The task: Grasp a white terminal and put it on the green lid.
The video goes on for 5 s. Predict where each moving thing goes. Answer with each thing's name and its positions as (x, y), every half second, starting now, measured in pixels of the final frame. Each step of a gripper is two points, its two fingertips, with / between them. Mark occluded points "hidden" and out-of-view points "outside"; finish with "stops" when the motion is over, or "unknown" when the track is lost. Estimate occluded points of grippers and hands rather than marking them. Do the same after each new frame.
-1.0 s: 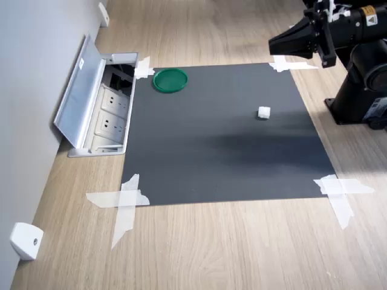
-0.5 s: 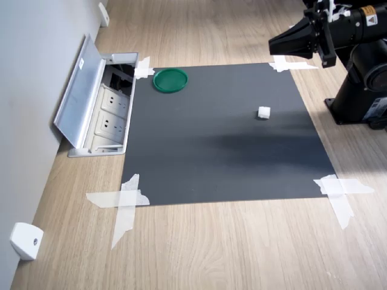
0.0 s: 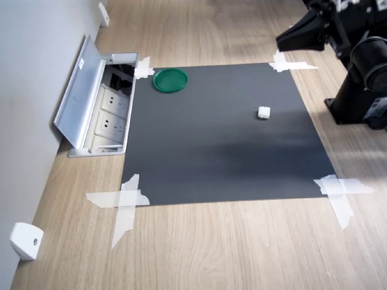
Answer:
white terminal block: (264, 112) (264, 112) (264, 112) (264, 112) (264, 112) (264, 112) (264, 112) (264, 112) (264, 112) (258, 109) (209, 54)
gripper: (281, 46)/(281, 46) (281, 49)/(281, 49) (279, 68)/(278, 67) (300, 74)/(264, 67) (289, 84)/(254, 77) (285, 103)/(251, 97) (282, 109)/(249, 103) (280, 112)/(248, 106) (276, 112)/(252, 109) (263, 108)/(251, 105) (219, 57)/(207, 52)

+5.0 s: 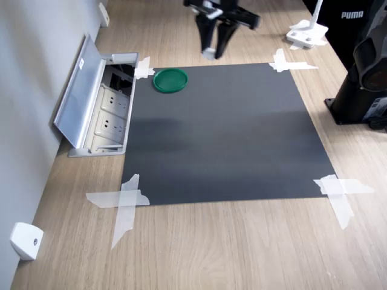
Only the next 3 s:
white terminal block: (209, 54) (180, 47) (174, 69) (174, 75) stops
gripper: (219, 57)/(207, 52) (187, 51)/(179, 46) (179, 71)/(173, 66) (182, 79)/(171, 70) (162, 57)/(148, 42) (159, 14)/(159, 14) (232, 9)/(232, 9)

